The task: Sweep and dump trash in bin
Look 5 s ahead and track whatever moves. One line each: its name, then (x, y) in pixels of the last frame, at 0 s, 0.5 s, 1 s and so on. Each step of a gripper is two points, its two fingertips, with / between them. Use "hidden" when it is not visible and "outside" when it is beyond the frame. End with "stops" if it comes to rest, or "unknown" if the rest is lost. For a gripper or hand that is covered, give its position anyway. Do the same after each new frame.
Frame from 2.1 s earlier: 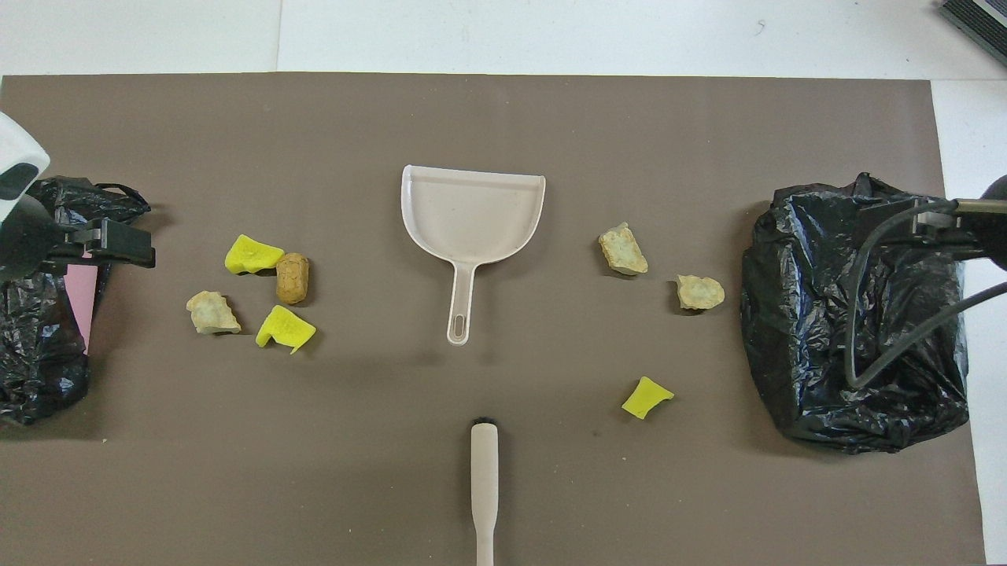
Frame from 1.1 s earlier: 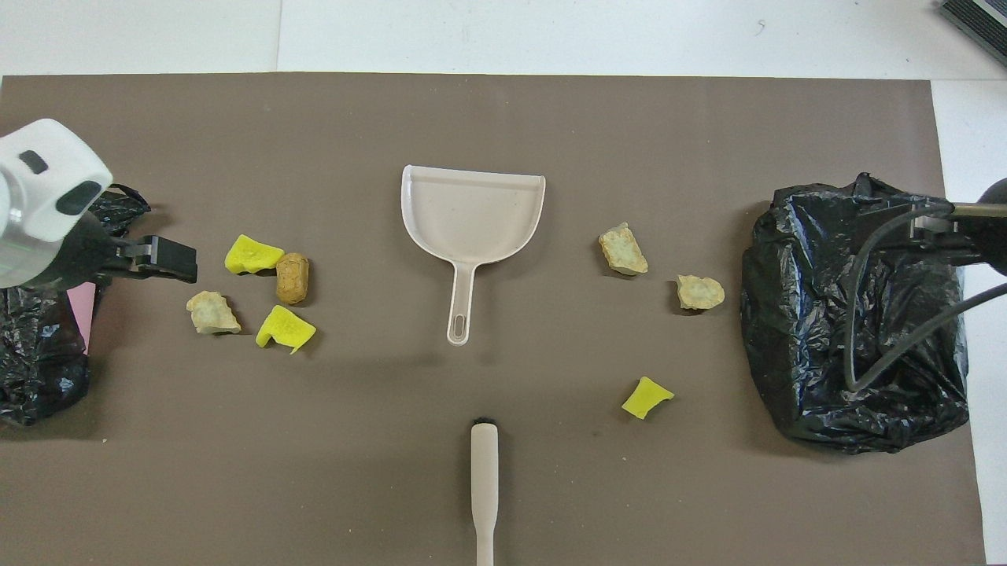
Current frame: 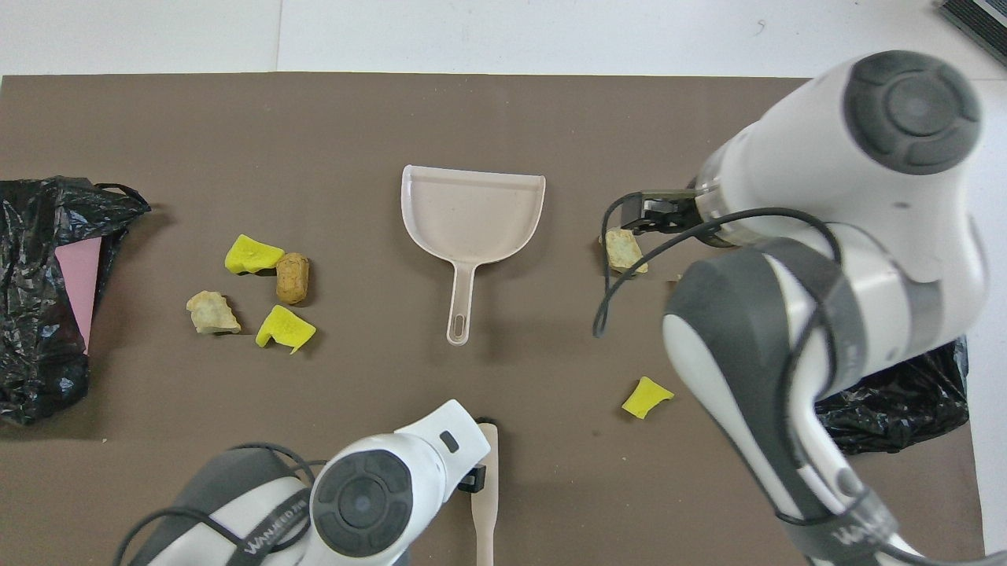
beige dustpan: (472, 233) (472, 233) (472, 233) (472, 233) (472, 233) (471, 228) (470, 219) (488, 202) (502, 222) (489, 240) (485, 259)
beige hand brush: (485, 516) (485, 516) (480, 516) (464, 518) (440, 513) (396, 492) (347, 463) (257, 405) (176, 377) (182, 366) (241, 332)
yellow sponge scrap: (252, 255) (252, 255) (252, 255) (252, 255) (252, 255) (252, 255) (252, 255) (252, 255) (252, 255) (252, 255) (280, 240)
brown nugget: (293, 278) (293, 278) (293, 278) (293, 278) (293, 278) (293, 278) (293, 278) (293, 278) (293, 278) (293, 278) (315, 271)
bread piece with orange crust: (212, 313) (212, 313) (212, 313) (212, 313) (212, 313) (212, 313) (212, 313) (212, 313) (212, 313) (225, 307) (271, 286)
robot's left gripper: (459, 465)/(394, 457) (519, 552)/(458, 543) (497, 563)/(473, 560) (477, 551)/(460, 551) (454, 549)/(437, 550) (418, 529)/(401, 533) (368, 497)/(351, 502) (289, 435)/(271, 443) (195, 411)/(177, 417) (190, 405)/(173, 410) (255, 363)/(240, 366)
robot's right gripper: (716, 231)/(641, 226) (570, 248)/(507, 242) (505, 263)/(444, 260) (481, 288)/(428, 288) (482, 296)/(436, 295) (471, 298)/(452, 297) (485, 287)/(465, 290) (553, 246)/(538, 260) (582, 234)/(575, 253) (570, 232)/(570, 252) (566, 239)/(567, 258)

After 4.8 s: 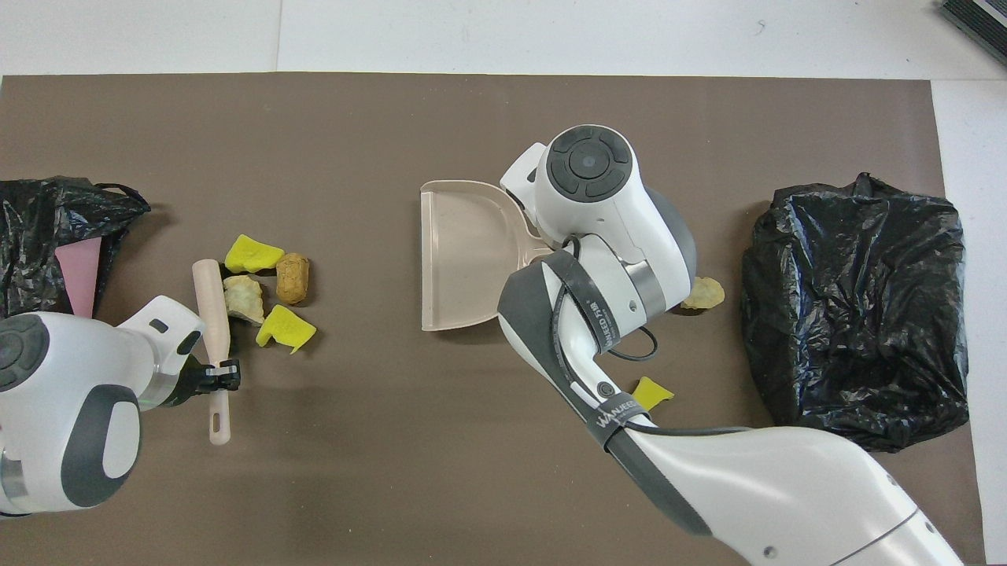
beige hand brush: (212, 349) (281, 307) (360, 303) (413, 298) (377, 291) (382, 342) (432, 360) (389, 303) (344, 237) (343, 223) (366, 254)
yellow sponge scrap: (252, 255) (320, 219) (383, 207) (397, 200) (400, 198) (400, 198) (400, 198) (400, 198) (400, 198) (400, 198) (413, 216)
notched yellow sponge scrap: (285, 329) (317, 329) (360, 330) (414, 317) (425, 316) (425, 316) (456, 310) (427, 279) (409, 264) stops
brown nugget: (293, 278) (345, 260) (424, 251) (489, 261) (502, 263) (502, 264) (502, 264) (503, 264) (505, 265) stops
bread piece with orange crust: (242, 299) (312, 268) (393, 263) (455, 264) (467, 265) (467, 266) (468, 262) (468, 252) (468, 247) (473, 246) (477, 245)
robot's left gripper: (230, 382)/(214, 386) (297, 338)/(282, 341) (395, 348)/(381, 349) (439, 345)/(424, 345) (401, 320)/(386, 324) (383, 378)/(368, 384) (469, 395)/(454, 400) (420, 340)/(405, 345) (355, 268)/(340, 271) (345, 250)/(330, 248) (363, 292)/(349, 287)
robot's right gripper: (565, 237)/(566, 256) (563, 243)/(564, 262) (558, 249)/(560, 267) (559, 248)/(561, 267) (560, 247)/(562, 266) (561, 248)/(563, 267) (561, 248)/(563, 267) (562, 249)/(564, 268) (563, 250)/(565, 269) (570, 259)/(569, 278) (571, 261)/(570, 280)

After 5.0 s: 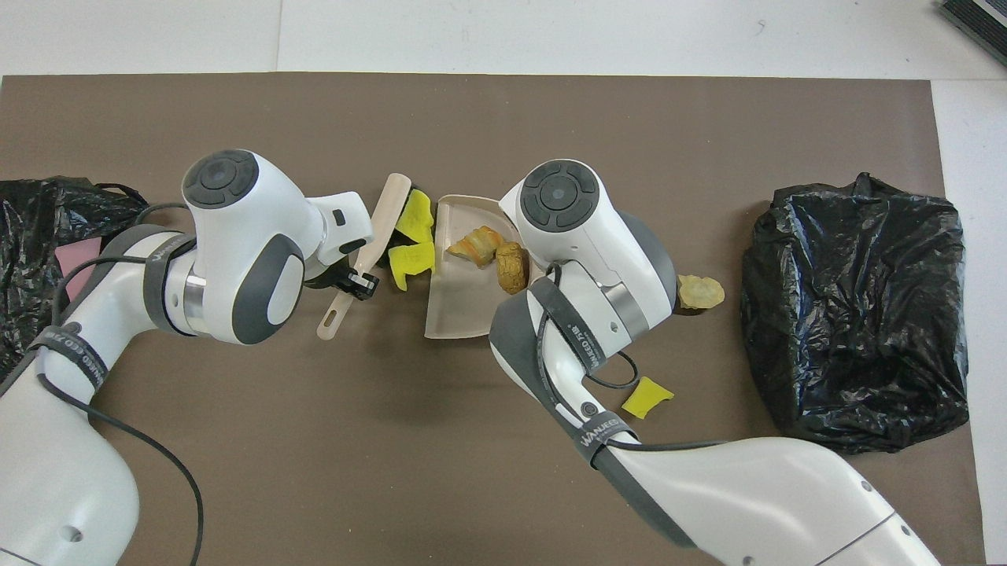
beige dustpan: (489, 270) (489, 269) (489, 267) (489, 267) (514, 241) (638, 198) (790, 242) (920, 286) (941, 322) (951, 328) (972, 327)
beige hand brush: (367, 255) (388, 273) (410, 292) (394, 294) (377, 304) (409, 382) (425, 447) (431, 460) stops
yellow sponge scrap: (414, 217) (433, 236) (453, 256) (446, 256) (469, 231) (586, 192) (729, 237) (856, 284) (863, 326) (847, 375) (844, 385)
notched yellow sponge scrap: (411, 263) (439, 284) (466, 306) (469, 305) (495, 281) (613, 249) (762, 299) (897, 341) (921, 373) (922, 383) (900, 381)
brown nugget: (511, 267) (511, 266) (511, 264) (511, 263) (539, 238) (663, 200) (811, 243) (945, 282) (954, 315) (916, 334) (875, 339)
bread piece with orange crust: (477, 245) (479, 249) (481, 253) (480, 252) (506, 225) (622, 184) (766, 233) (894, 278) (904, 316) (859, 349) (843, 359)
robot's left gripper: (364, 293)/(350, 288) (433, 348)/(419, 344) (419, 329)/(404, 329) (413, 326)/(398, 331) (396, 336)/(380, 341) (429, 410)/(412, 414) (443, 478)/(426, 481) (453, 490)/(425, 495) (445, 406)/(386, 417) (393, 316)/(333, 328) (339, 256)/(277, 267)
robot's right gripper: (571, 261)/(570, 280) (571, 261)/(570, 280) (569, 258)/(568, 277) (569, 256)/(568, 274) (601, 230)/(600, 250) (733, 192)/(731, 215) (898, 232)/(898, 257) outside outside outside outside

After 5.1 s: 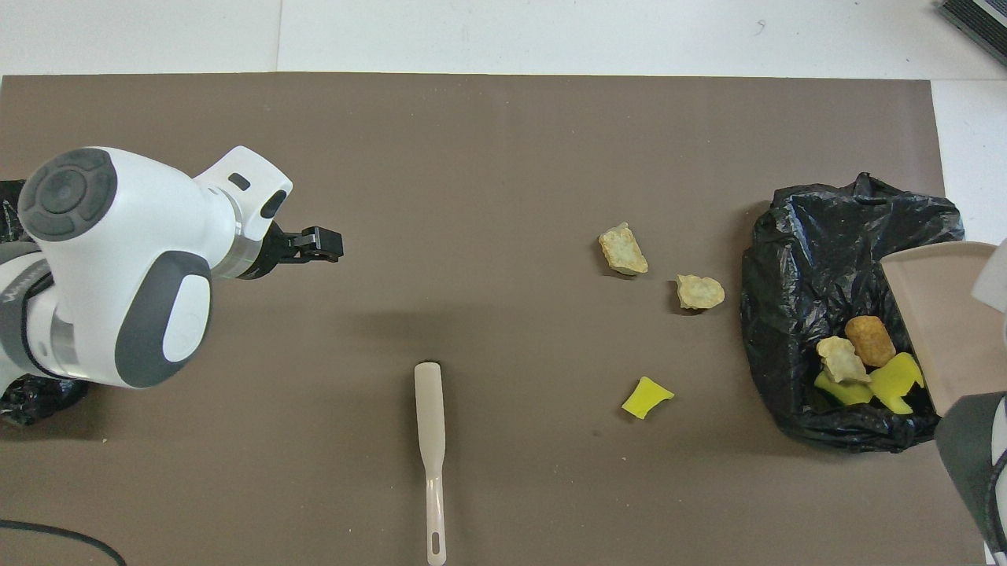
beige dustpan: (976, 327) (964, 289) (864, 225) (681, 157) (565, 149) (488, 178) (449, 196) (437, 209) stops
robot's left gripper: (328, 251)/(265, 262) (258, 235)/(189, 240) (172, 242)/(92, 237) (145, 257)/(63, 252) (119, 262)/(33, 259) (127, 270)/(42, 265) (138, 263)/(52, 260) (140, 254)/(53, 251) (140, 255)/(54, 252) (197, 241)/(116, 233) (322, 232)/(251, 223)
robot's right gripper: outside outside (1003, 214)/(998, 242) (771, 203)/(753, 222) (619, 218)/(598, 226) (499, 247)/(479, 248) (447, 268)/(427, 268) (446, 276)/(426, 276) (447, 272)/(417, 272) (441, 330)/(385, 330) (444, 448)/(382, 452)

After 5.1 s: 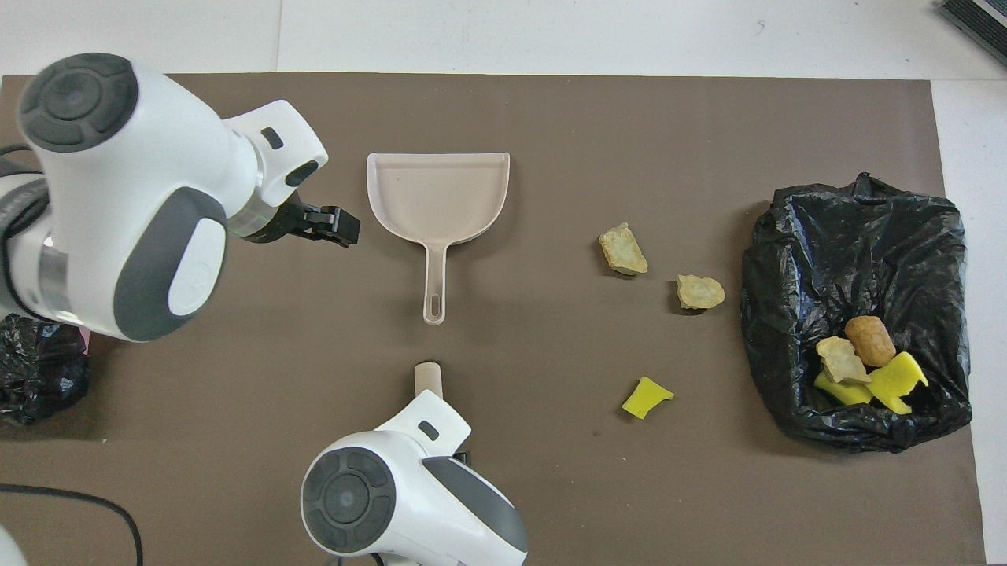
beige dustpan: (437, 215) (437, 215) (437, 215) (443, 214) (423, 184) (409, 184) (399, 241) (391, 304) (398, 324) (412, 322) (427, 316)
beige hand brush: (431, 461) (431, 461) (431, 461) (430, 462) (441, 430) (554, 391) (661, 346) (724, 329) (728, 333) (702, 329) (642, 314)
larger pale bread chunk: (623, 250) (623, 250) (623, 250) (623, 250) (623, 250) (623, 250) (623, 250) (623, 250) (623, 250) (612, 249) (574, 245)
smaller pale bread chunk: (699, 292) (699, 292) (699, 292) (699, 292) (699, 292) (699, 292) (699, 292) (699, 292) (698, 292) (677, 287) (612, 274)
robot's left gripper: (342, 236)/(273, 227) (426, 255)/(365, 248) (457, 278)/(401, 274) (447, 283)/(427, 282) (419, 260)/(398, 257) (370, 259)/(350, 250) (321, 295)/(308, 278) (300, 354)/(293, 335) (303, 358)/(298, 338) (325, 361)/(320, 341) (336, 356)/(330, 336)
robot's right gripper: (448, 459)/(386, 463) (464, 514)/(407, 520) (463, 521)/(424, 525) (445, 525)/(428, 528) (447, 502)/(428, 504) (561, 470)/(541, 469) (671, 402)/(651, 400) (747, 379)/(727, 378) (746, 392)/(727, 392) (724, 372)/(706, 373) (676, 344)/(659, 348)

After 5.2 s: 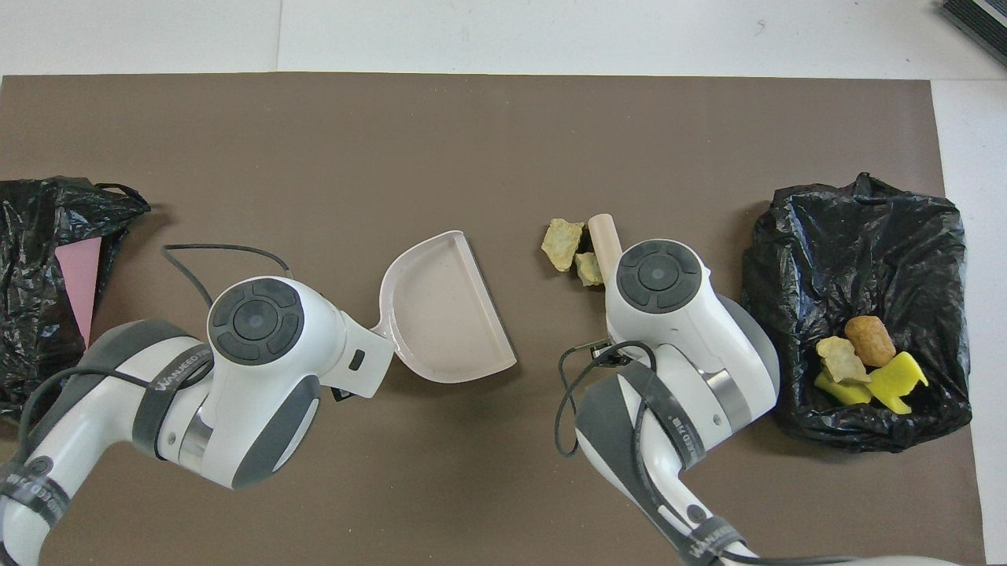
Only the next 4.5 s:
beige dustpan: (431, 314) (440, 310) (447, 305) (451, 307) (452, 307) (453, 310) (455, 321) (469, 341) (488, 358) (493, 363)
beige hand brush: (623, 310) (553, 353) (534, 378) (538, 376) (587, 314) (569, 313) (548, 339) (597, 360) (661, 402) (691, 426)
larger pale bread chunk: (562, 244) (500, 267) (526, 269) (529, 267) (529, 269) (505, 289) (477, 319) (485, 340) (501, 356) (507, 362)
smaller pale bread chunk: (592, 270) (514, 317) (492, 343) (486, 349) (488, 351) (487, 356) (485, 369) (492, 390) (506, 407) (511, 412)
robot's left gripper: (345, 359)/(338, 339) (357, 356)/(349, 337) (365, 347)/(358, 328) (369, 346)/(363, 327) (370, 346)/(364, 327) (370, 346)/(364, 327) (369, 347)/(366, 327) (378, 352)/(378, 332) (397, 365)/(398, 344) (403, 374)/(403, 354)
robot's right gripper: (650, 353)/(633, 357) (585, 400)/(569, 406) (566, 431)/(549, 438) (561, 435)/(543, 441) (639, 350)/(622, 357) (609, 344)/(593, 352) (573, 388)/(557, 397) (630, 415)/(611, 419) (685, 469)/(664, 468) (701, 499)/(682, 496)

